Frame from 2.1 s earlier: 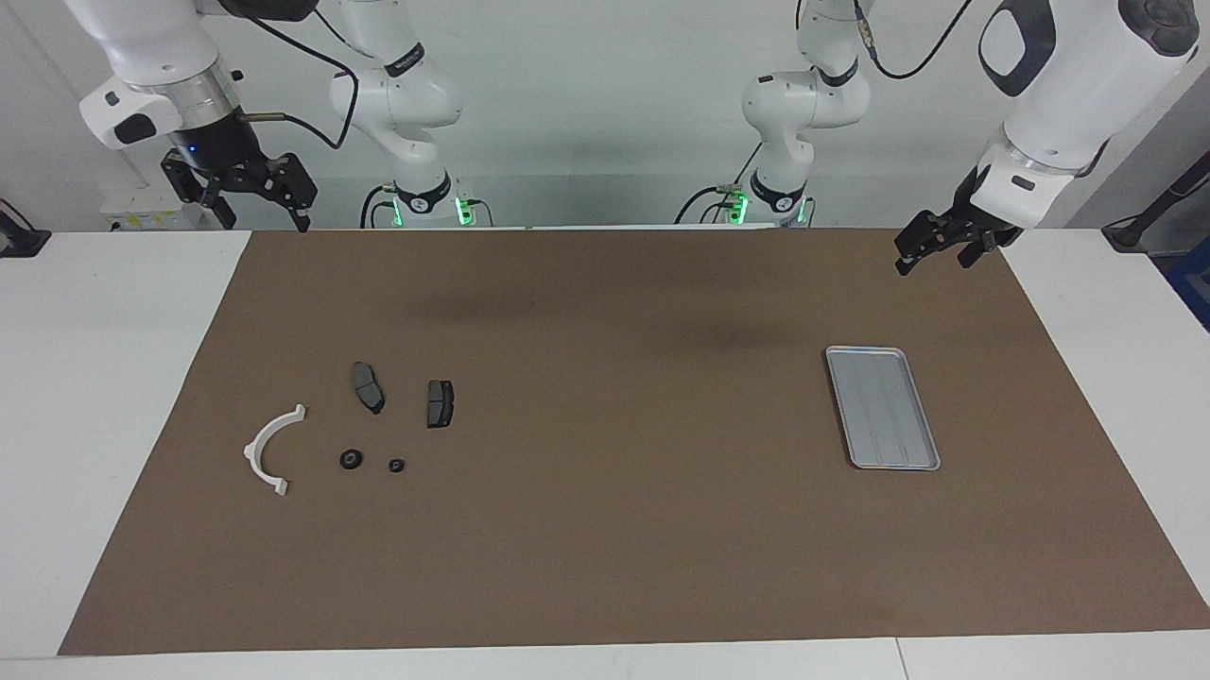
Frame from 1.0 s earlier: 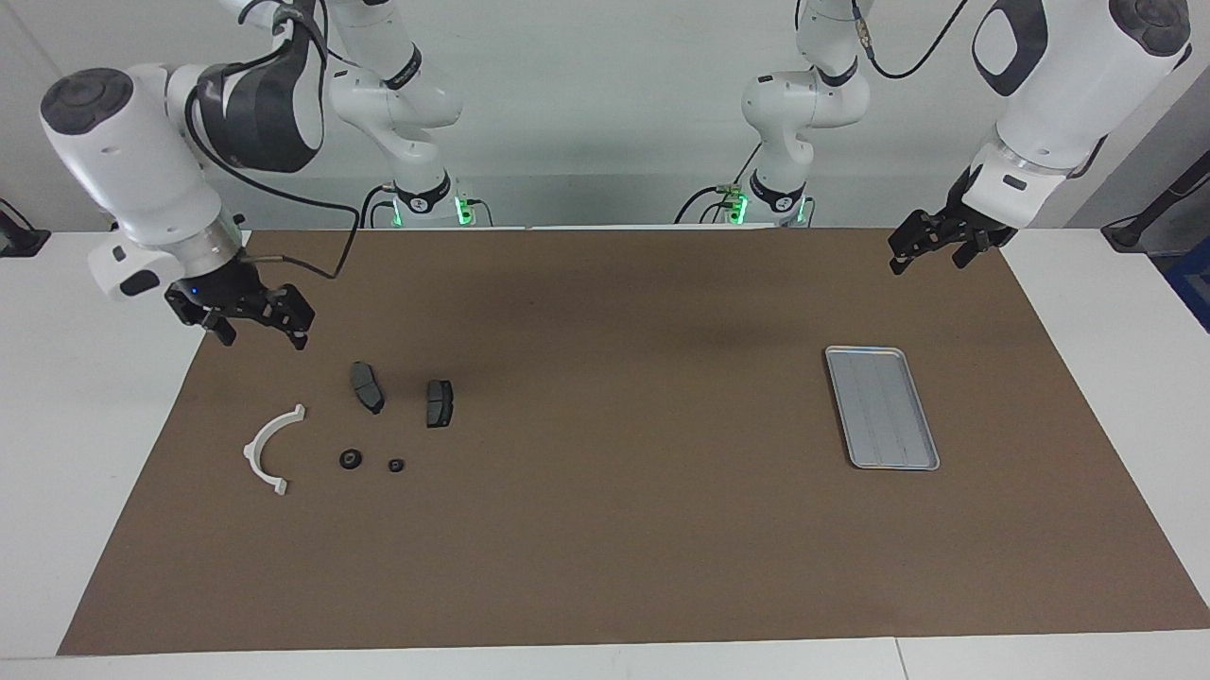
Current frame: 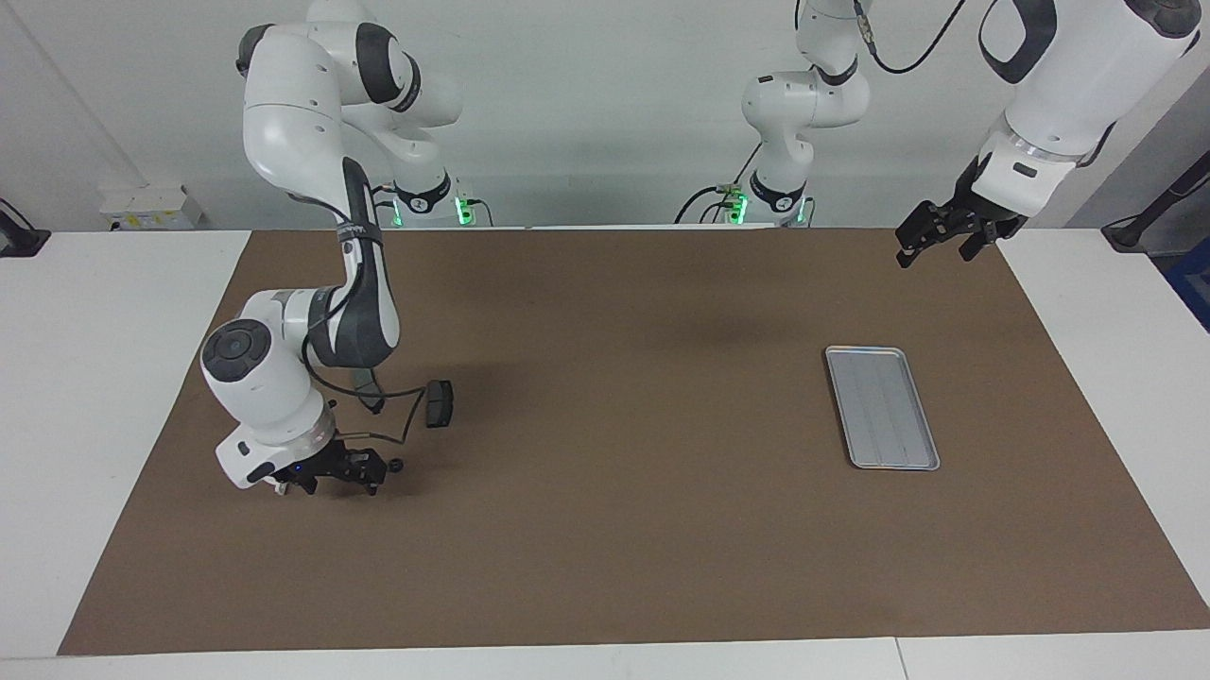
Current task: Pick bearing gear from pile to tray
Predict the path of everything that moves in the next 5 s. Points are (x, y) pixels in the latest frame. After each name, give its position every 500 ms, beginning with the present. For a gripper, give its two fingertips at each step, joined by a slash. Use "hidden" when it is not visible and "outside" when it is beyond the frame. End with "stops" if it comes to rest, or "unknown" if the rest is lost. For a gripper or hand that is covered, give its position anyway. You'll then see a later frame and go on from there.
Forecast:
larger black bearing gear: hidden hidden (352, 459) (352, 459) (352, 459) (352, 459) (352, 459) (352, 459) (347, 449) (394, 413) (496, 365)
robot's right gripper: (314, 489)/(371, 490) (318, 473)/(375, 474) (311, 461)/(368, 462) (316, 457)/(367, 457) (318, 459)/(368, 459) (321, 461)/(370, 461) (330, 462)/(367, 462) (339, 463)/(359, 463) (330, 458)/(351, 457) (363, 417)/(387, 417) (490, 368)/(514, 366)

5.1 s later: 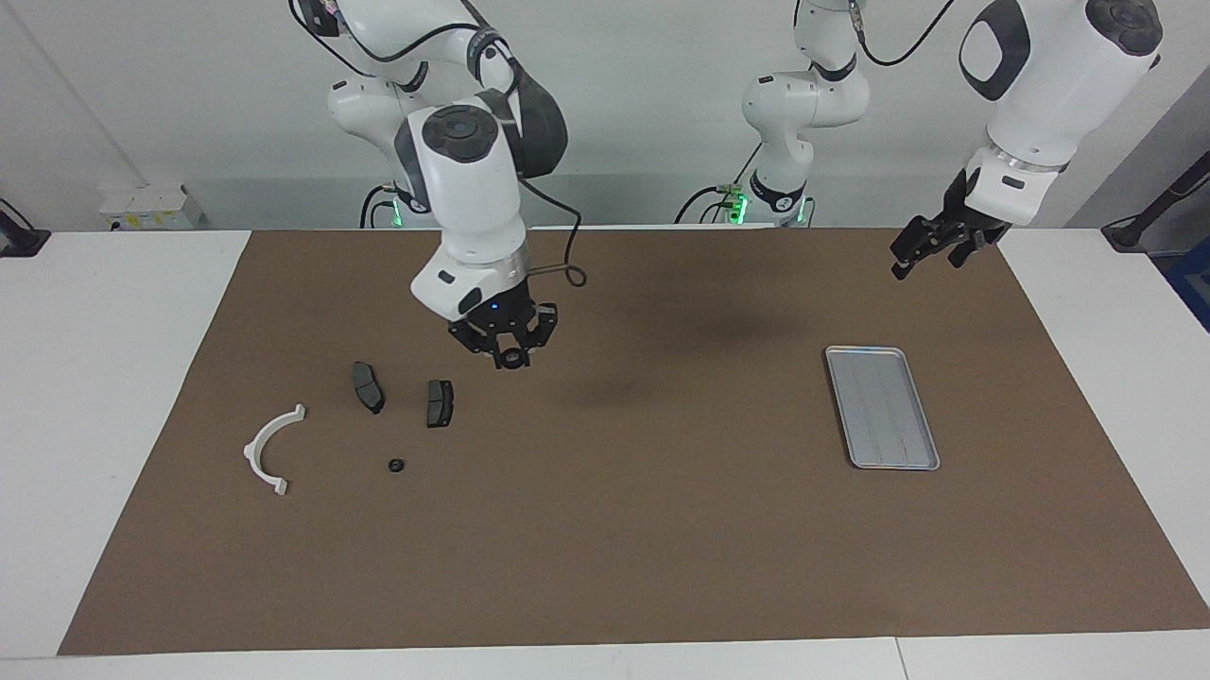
larger black bearing gear: (512, 357) (582, 333) (584, 349) (619, 351) (637, 358) (638, 367) stops
robot's left gripper: (903, 274)/(955, 262) (901, 278)/(952, 266) (899, 281)/(950, 269) (897, 279)/(947, 267) (896, 279)/(947, 268) (895, 280)/(946, 268) (894, 280)/(944, 268) (889, 283)/(939, 271) (811, 316)/(860, 302) (689, 367)/(738, 353) (647, 395)/(694, 378)
robot's right gripper: (510, 361)/(533, 359) (571, 341)/(592, 337) (573, 360)/(593, 356) (611, 358)/(630, 354) (630, 367)/(648, 362) (630, 375)/(648, 371) (624, 377)/(658, 368) (603, 375)/(650, 368) (466, 375)/(518, 371) (309, 399)/(369, 395) (318, 432)/(370, 429)

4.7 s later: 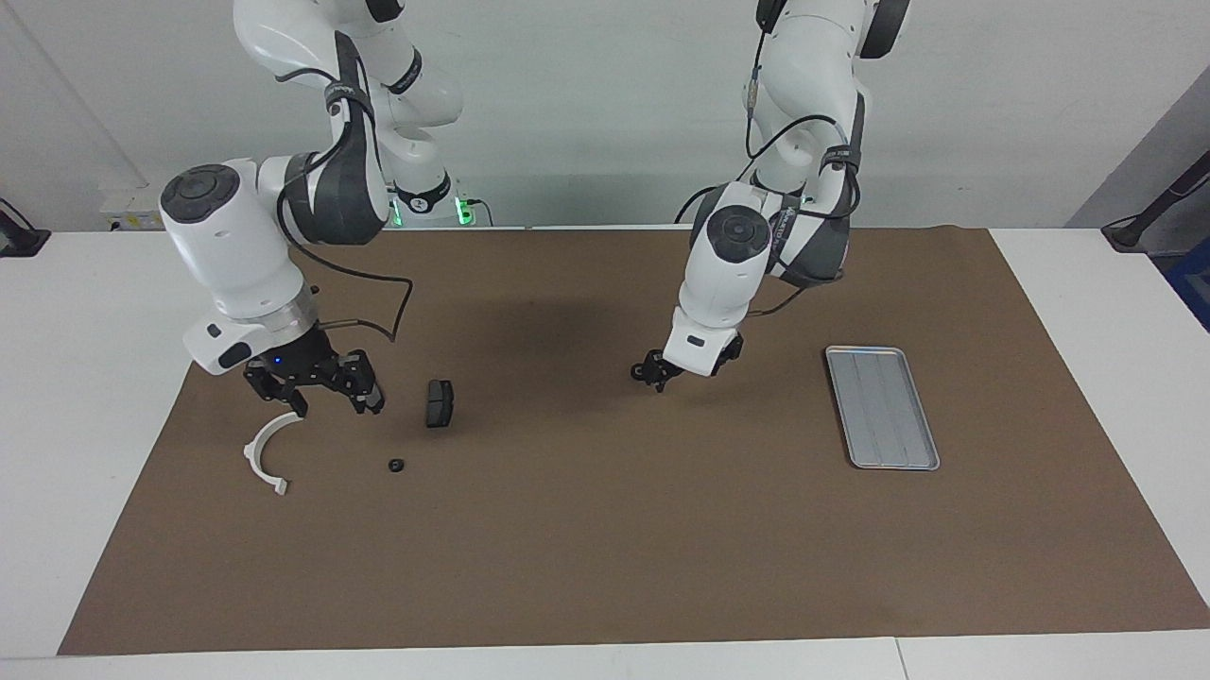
larger black bearing gear: (639, 372) (639, 372) hidden hidden (639, 372) (639, 372) (644, 376) (717, 359) (813, 359) (845, 360) (857, 363)
smaller black bearing gear: (395, 465) (395, 465) (395, 465) (395, 465) (395, 465) (395, 465) (395, 465) (401, 453) (507, 389) (600, 355) (646, 353)
robot's left gripper: (660, 390)/(708, 375) (635, 393)/(681, 376) (626, 392)/(669, 376) (619, 388)/(662, 371) (621, 384)/(659, 368) (629, 383)/(651, 374) (641, 383)/(657, 376) (719, 364)/(735, 356) (815, 366)/(833, 362) (855, 371)/(872, 370) (851, 371)/(868, 370)
robot's right gripper: (305, 413)/(360, 410) (328, 450)/(378, 447) (359, 469)/(408, 465) (369, 477)/(415, 473) (383, 470)/(427, 465) (385, 470)/(414, 467) (391, 470)/(405, 468) (392, 456)/(407, 454) (503, 391)/(519, 389) (614, 348)/(628, 345) (645, 361)/(658, 357)

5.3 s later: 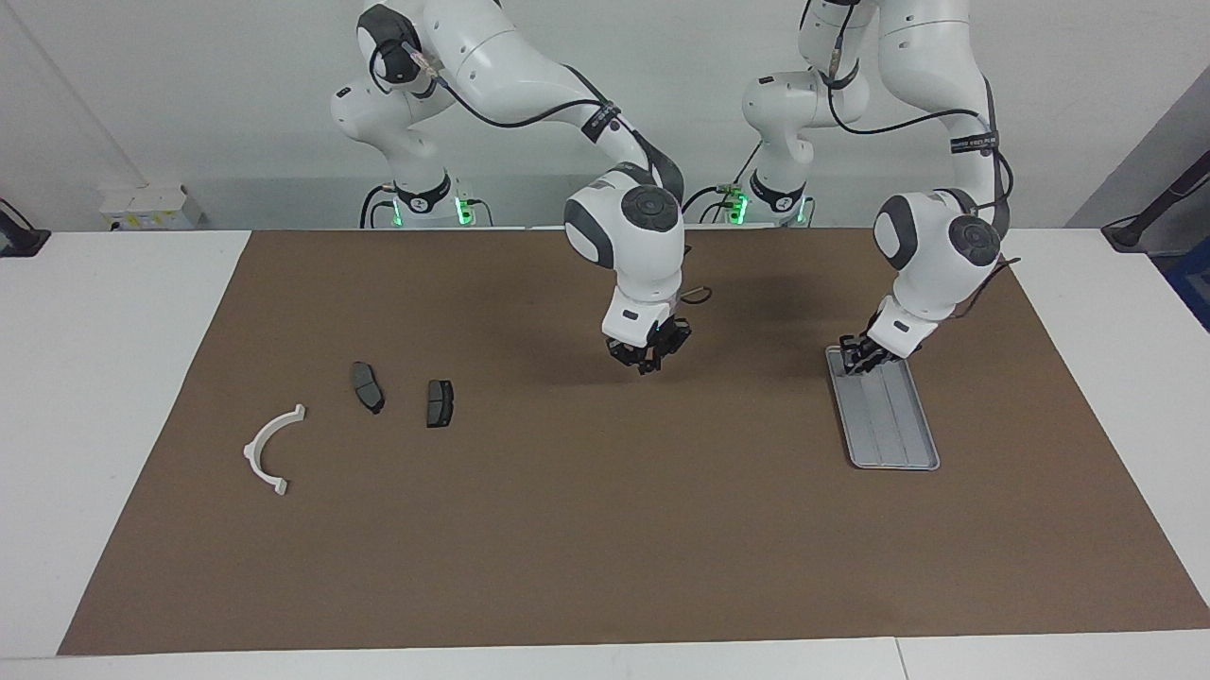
robot's left gripper: (849, 372)/(866, 371) (849, 374)/(866, 373) (846, 374)/(863, 373) (844, 375)/(869, 374) (857, 377)/(882, 375) (779, 377)/(803, 370) (691, 380)/(715, 371) (629, 401)/(653, 392) stops
robot's right gripper: (642, 373)/(654, 369) (638, 381)/(650, 377) (637, 386)/(649, 382) (637, 389)/(649, 385) (630, 392)/(655, 385) (572, 406)/(618, 398) (388, 364)/(458, 353) (216, 262)/(291, 259) (177, 220)/(248, 222) (200, 216)/(269, 217) (200, 215)/(270, 216)

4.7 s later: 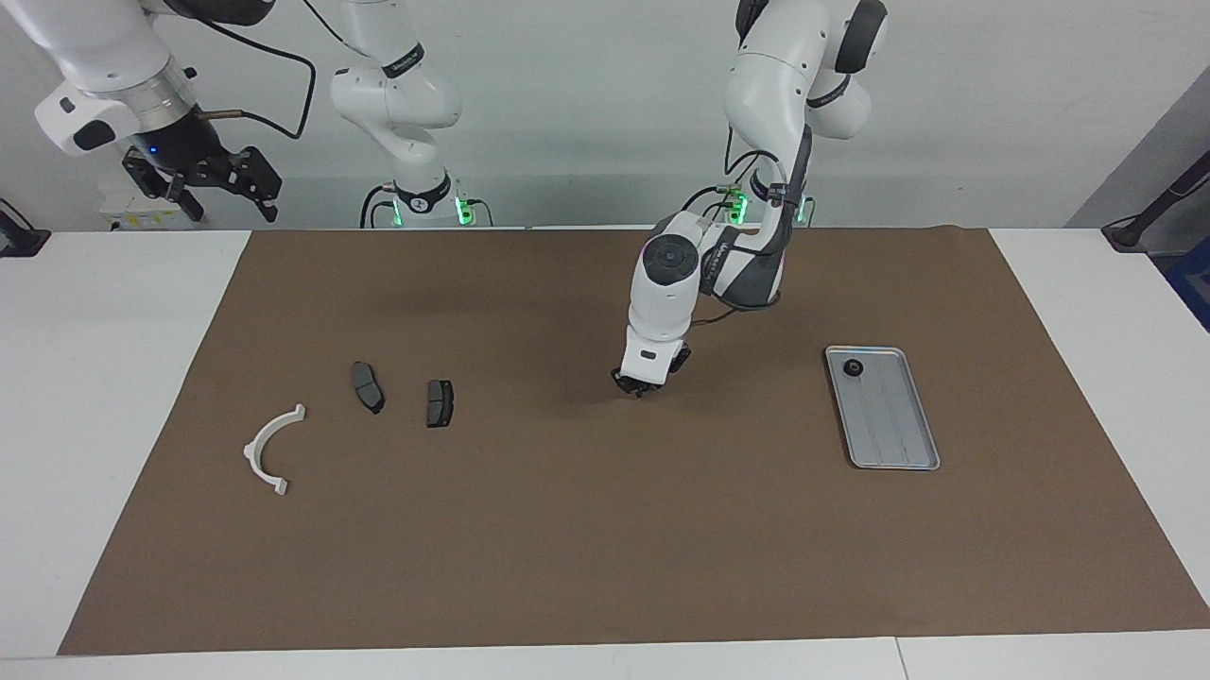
smaller black bearing gear: (643, 385) (643, 385) (643, 385) (707, 374) (810, 368) (870, 376) (884, 384) stops
robot's left gripper: (635, 396)/(653, 388) (634, 396)/(653, 387) (636, 393)/(647, 387) (696, 386)/(707, 380) (812, 372)/(824, 368) (880, 388)/(892, 385) (882, 390)/(893, 388) (879, 390)/(892, 387) (872, 383)/(918, 375) (920, 304)/(973, 296) (942, 262)/(999, 255)

